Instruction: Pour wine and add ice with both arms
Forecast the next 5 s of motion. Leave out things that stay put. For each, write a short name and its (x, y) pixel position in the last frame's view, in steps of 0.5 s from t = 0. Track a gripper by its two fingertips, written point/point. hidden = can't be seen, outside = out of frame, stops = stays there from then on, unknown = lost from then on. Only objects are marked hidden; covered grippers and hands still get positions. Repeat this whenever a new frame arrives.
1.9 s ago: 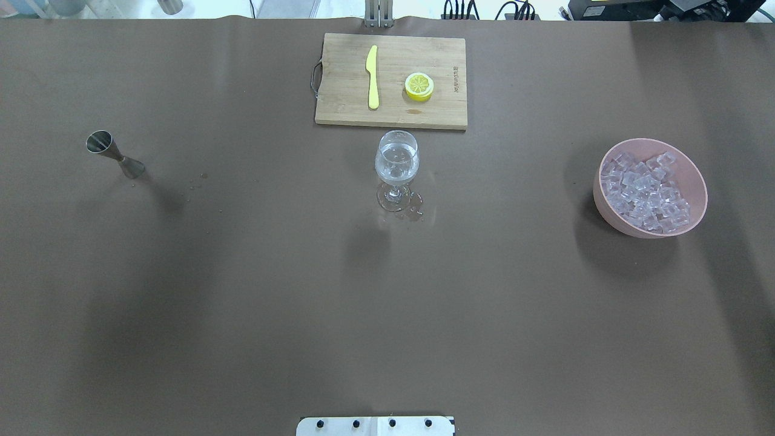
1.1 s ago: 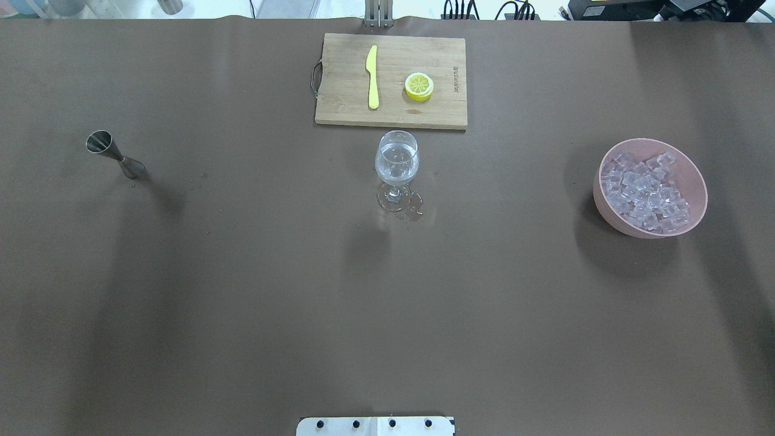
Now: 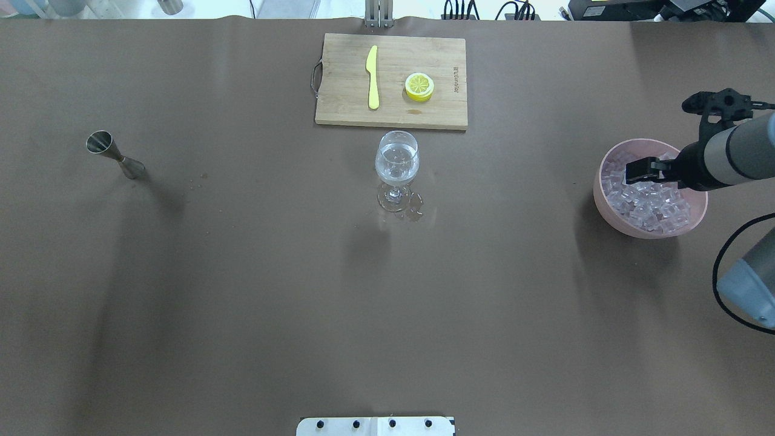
clear ice cube: (632, 185) (632, 185) (632, 185) (632, 185) (632, 185) (631, 165) (591, 125) (488, 122) (406, 134) (395, 153) (396, 159)
robot's right gripper: (632, 181)/(680, 184) (621, 196)/(667, 188) (631, 192)/(675, 179) (632, 190)/(665, 178) (632, 187)/(658, 178) (637, 170)/(649, 166) (596, 118)/(609, 115) (479, 110)/(493, 111) (406, 135)/(421, 137) (394, 134)/(409, 136) (394, 132)/(411, 134)

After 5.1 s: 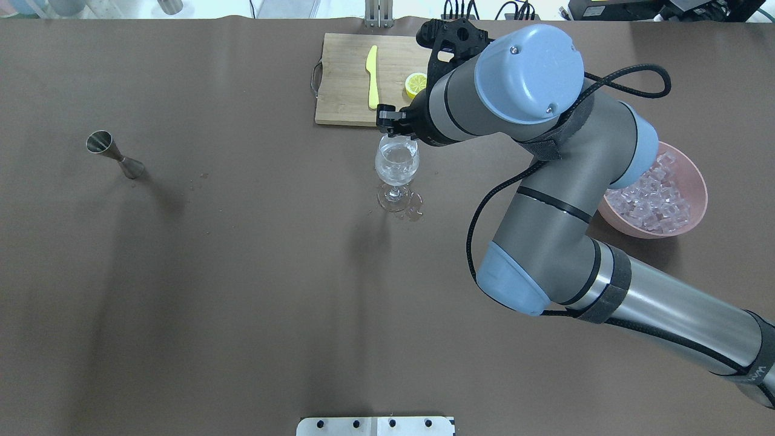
robot's right gripper: (394, 132)/(412, 134) (380, 128)/(429, 134) (407, 120)/(459, 132) (544, 102)/(596, 110) (732, 136)/outside outside outside outside outside outside outside

